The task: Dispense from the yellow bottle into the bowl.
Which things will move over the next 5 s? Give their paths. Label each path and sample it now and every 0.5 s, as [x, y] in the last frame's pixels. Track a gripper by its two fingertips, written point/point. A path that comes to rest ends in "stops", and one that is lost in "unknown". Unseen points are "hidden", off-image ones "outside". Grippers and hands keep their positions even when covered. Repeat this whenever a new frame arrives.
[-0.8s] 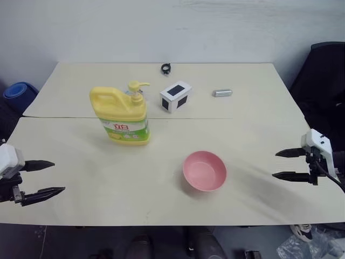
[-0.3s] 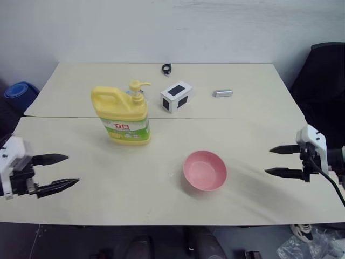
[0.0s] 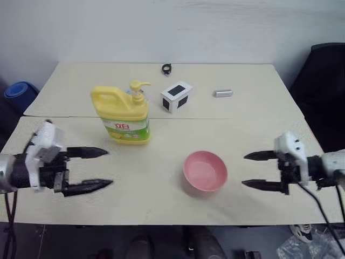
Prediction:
pink bowl: [205, 171] [205, 171] [204, 170] [202, 163] [182, 130] [166, 101] [156, 89] [148, 87] [145, 84] [145, 85] [146, 87]
yellow bottle pump head: [137, 86] [137, 86] [137, 86] [137, 86] [137, 86] [131, 85] [125, 84] [125, 84] [125, 85] [125, 88] [125, 90]
left gripper: [109, 153]/[114, 181] [130, 159]/[129, 194] [140, 162]/[137, 198] [140, 152]/[140, 188] [127, 111]/[131, 131] [119, 76]/[123, 82] [121, 63]/[123, 66] [124, 69]/[126, 72] [127, 73]/[128, 76] [129, 76]/[131, 78] [130, 76]/[131, 79]
right gripper: [243, 157]/[241, 182] [212, 172]/[209, 192] [195, 180]/[193, 191] [194, 176]/[193, 181] [181, 143]/[179, 148] [168, 114]/[166, 119] [160, 102]/[159, 108] [154, 99]/[153, 106] [150, 97]/[150, 103] stops

